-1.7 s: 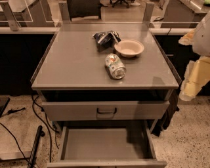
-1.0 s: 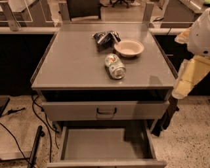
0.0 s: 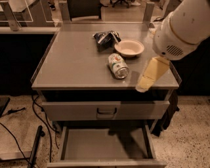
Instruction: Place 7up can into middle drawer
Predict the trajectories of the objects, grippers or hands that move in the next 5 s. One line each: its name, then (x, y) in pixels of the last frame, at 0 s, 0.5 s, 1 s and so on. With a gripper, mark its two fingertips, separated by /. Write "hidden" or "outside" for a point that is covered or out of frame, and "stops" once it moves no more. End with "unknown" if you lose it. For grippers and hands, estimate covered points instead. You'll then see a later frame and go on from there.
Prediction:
robot gripper with yellow fingers: (140, 90)/(150, 32) (128, 83)/(141, 32) (117, 76)/(133, 32) (112, 75)/(128, 35) (108, 76)/(124, 38) (105, 77)/(120, 42) (103, 78)/(118, 45) (103, 80)/(118, 48) (105, 82)/(119, 51) (108, 80)/(118, 55) (110, 77)/(116, 59)

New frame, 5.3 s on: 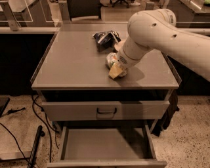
7up can: (116, 65) (117, 61) (117, 57) (119, 56) (122, 59) (127, 64) (136, 73) (140, 88) (141, 101) (140, 109) (136, 123)
robot gripper with yellow fingers: (111, 75)/(116, 60) (114, 72)/(117, 54) (118, 69)/(119, 48) (122, 69)/(121, 45) (127, 73)/(126, 48) (134, 79)/(132, 53) (144, 90)/(141, 60) (146, 105)/(142, 75) (145, 118)/(142, 89) (145, 125)/(141, 97) (142, 138)/(137, 112)

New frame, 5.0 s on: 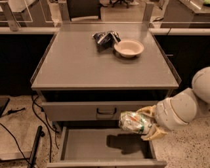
7up can: (136, 123) (134, 130) (132, 135) (130, 139) (126, 142) (123, 144) (122, 144) (119, 144) (116, 144) (113, 143) (113, 143)
robot gripper with yellow fingers: (142, 138)/(137, 112) (139, 145)/(134, 120) (137, 149)/(131, 125) (135, 151)/(129, 129) (131, 154)/(125, 132) (128, 155)/(123, 135) (126, 155)/(122, 135) (123, 155)/(119, 135) (120, 154)/(117, 135) (117, 153)/(115, 135) (116, 153)/(114, 135)

